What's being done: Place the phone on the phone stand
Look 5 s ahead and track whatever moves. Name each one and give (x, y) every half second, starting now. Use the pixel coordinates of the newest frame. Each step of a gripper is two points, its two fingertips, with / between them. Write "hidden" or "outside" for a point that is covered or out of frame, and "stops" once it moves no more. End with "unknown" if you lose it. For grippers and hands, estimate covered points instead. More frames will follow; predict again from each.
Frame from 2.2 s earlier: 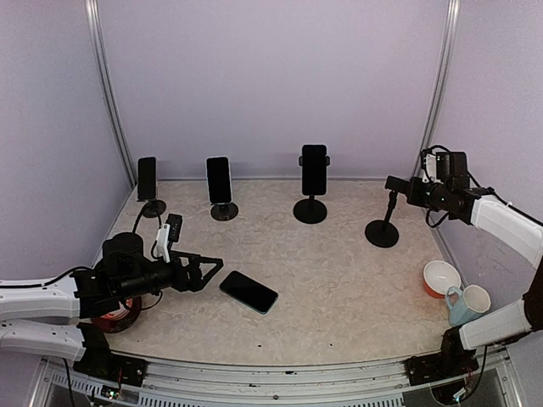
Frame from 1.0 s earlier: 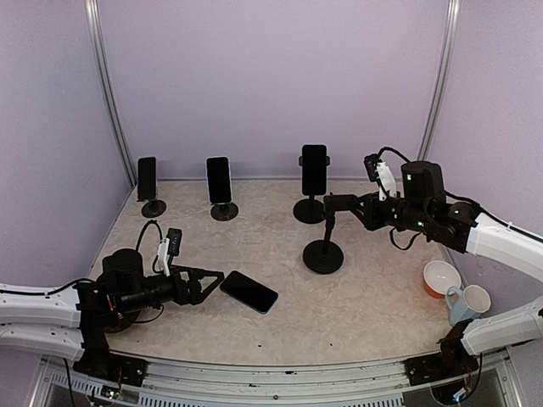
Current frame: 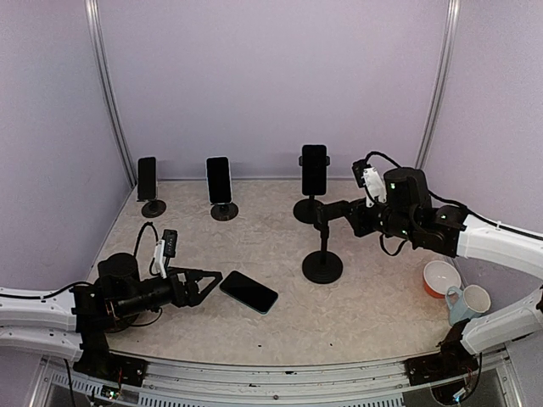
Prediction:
robot's right gripper: (341, 209)/(347, 208) (332, 204)/(348, 199) (281, 240)/(311, 210) (261, 277)/(285, 242) (250, 300)/(271, 268) (252, 313)/(272, 283) (256, 312)/(276, 285) (259, 311)/(279, 284) (255, 314)/(273, 287) (247, 311)/(263, 284) (247, 307)/(258, 287)

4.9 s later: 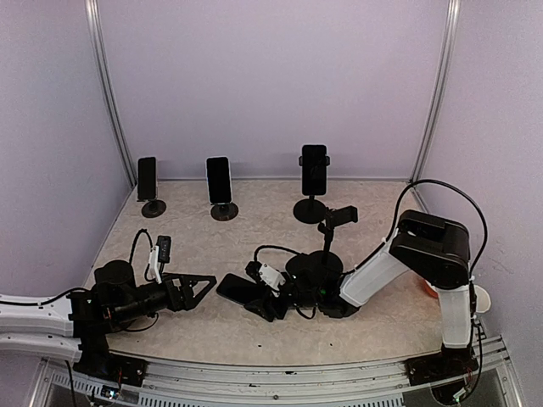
black smartphone: (245, 293) (249, 295) (248, 286) (246, 279) (242, 278) (238, 280) (234, 281) (233, 284) (234, 295) (247, 315) (252, 325)
robot's left gripper: (197, 278)/(214, 279) (197, 277)/(214, 278) (198, 279)/(215, 280) (200, 277)/(216, 278) (207, 278)/(219, 278) (213, 275)/(218, 275) (215, 275)/(216, 275) (216, 277)/(216, 277) (217, 284)/(217, 284) (227, 302)/(228, 303) (236, 311)/(236, 312)
robot's right gripper: (247, 307)/(258, 286) (249, 309)/(259, 288) (250, 302)/(261, 280) (248, 299)/(263, 274) (240, 301)/(257, 273) (235, 304)/(252, 275) (234, 306)/(251, 277) (223, 311)/(245, 271) (227, 316)/(246, 274) (250, 313)/(255, 283) (252, 331)/(251, 323)

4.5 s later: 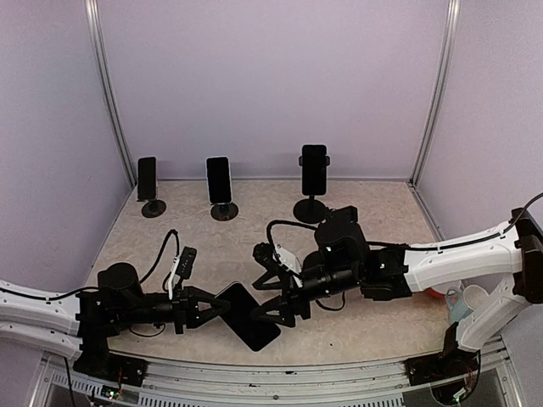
black smartphone: (248, 316) (252, 325) (256, 327) (259, 316) (261, 300) (257, 291) (254, 289) (253, 293) (258, 302) (264, 308) (265, 306)
robot's left gripper: (228, 303)/(229, 304) (236, 312)/(237, 313) (237, 307)/(239, 316) (236, 298)/(241, 319) (238, 299)/(243, 323) (241, 304)/(246, 325) (244, 312)/(245, 318) (245, 316)/(245, 317) (248, 325)/(248, 326) (252, 331)/(252, 333) (253, 327)/(254, 334)
robot's right gripper: (251, 316)/(254, 288) (252, 331)/(251, 324) (253, 332)/(253, 330) (262, 315)/(262, 313) (265, 304)/(265, 302) (259, 289)/(259, 288) (255, 290)/(254, 289) (253, 291)/(252, 284) (245, 289)/(245, 276) (246, 291)/(245, 279) (246, 289)/(246, 287)

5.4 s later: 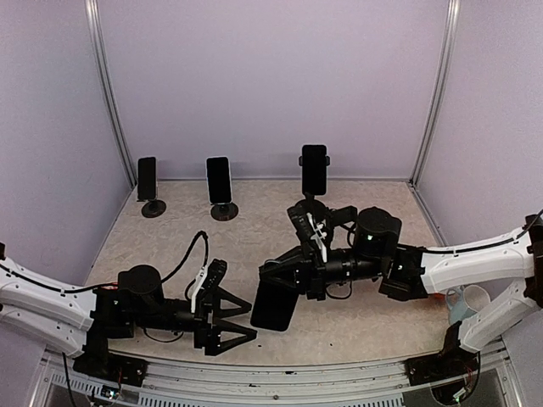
black smartphone: (277, 296) (337, 240) (384, 220) (399, 225) (396, 228) (382, 239) (378, 245) (378, 247) stops
robot's left gripper: (251, 307)/(256, 334) (254, 300)/(261, 329) (259, 300)/(268, 328) (265, 286)/(278, 314) (285, 245)/(303, 266) (317, 223)/(335, 239) (314, 218)/(329, 229) (324, 219)/(336, 228) (327, 219)/(336, 225) stops
robot's right gripper: (261, 274)/(261, 271) (349, 204)/(350, 202) (397, 190)/(399, 189) (412, 198)/(414, 198) (403, 202)/(406, 203) (388, 214)/(390, 215) (384, 220)/(386, 220) (385, 222)/(386, 223) stops

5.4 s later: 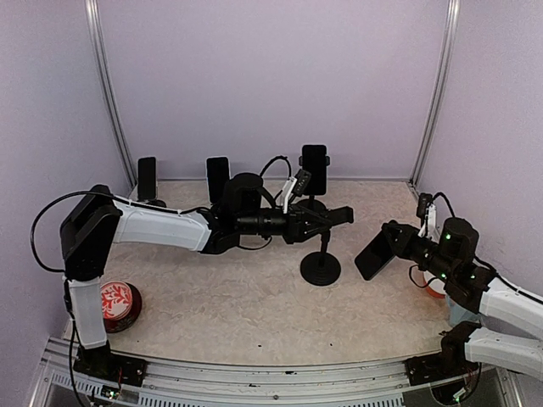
black smartphone: (378, 250) (375, 244) (375, 242) (353, 252) (308, 282) (285, 305) (284, 316) (284, 320) (284, 321) (284, 322) (285, 317)
black clamp phone stand: (324, 248) (302, 274) (288, 310) (279, 325) (278, 327) (278, 327) (277, 327) (277, 327) (277, 327) (277, 327) (277, 321)
robot's left gripper: (326, 222)/(330, 225) (299, 246)/(301, 251) (285, 288)/(285, 296) (275, 307)/(275, 315) stops
robot's right gripper: (384, 226)/(386, 226) (378, 217)/(380, 217) (373, 215)/(374, 214) (361, 220)/(359, 218) (288, 269)/(285, 264) (271, 295)/(267, 292) (270, 309)/(266, 306) stops

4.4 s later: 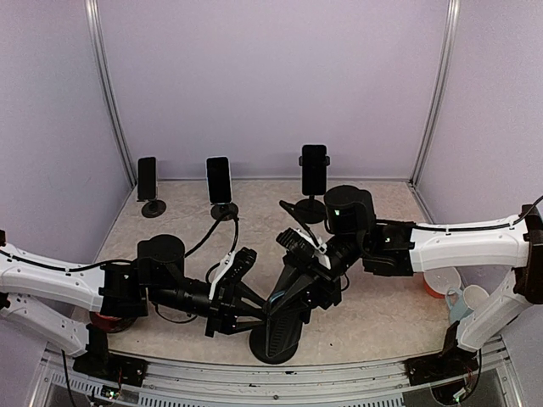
black smartphone: (284, 322) (285, 318) (286, 313) (284, 311) (281, 311) (277, 309) (272, 307) (270, 304) (272, 301) stops
black clamp phone stand: (277, 327) (277, 322) (276, 317) (272, 315) (268, 315) (264, 314) stops
robot's left gripper: (274, 312)/(273, 320) (274, 311)/(273, 319) (275, 301)/(275, 310) (273, 299)/(274, 308) (270, 300)/(271, 308) (264, 298)/(264, 306) (260, 297)/(260, 305) (248, 294)/(248, 301) (251, 295)/(250, 302) stops
robot's right gripper: (270, 315)/(267, 311) (269, 315)/(266, 311) (273, 303)/(271, 300) (273, 302)/(271, 298) (272, 304)/(269, 300) (268, 302)/(265, 298) (265, 301)/(262, 298) (264, 296)/(261, 293) (261, 292)/(259, 289) (256, 287)/(255, 284) (254, 284)/(253, 282)

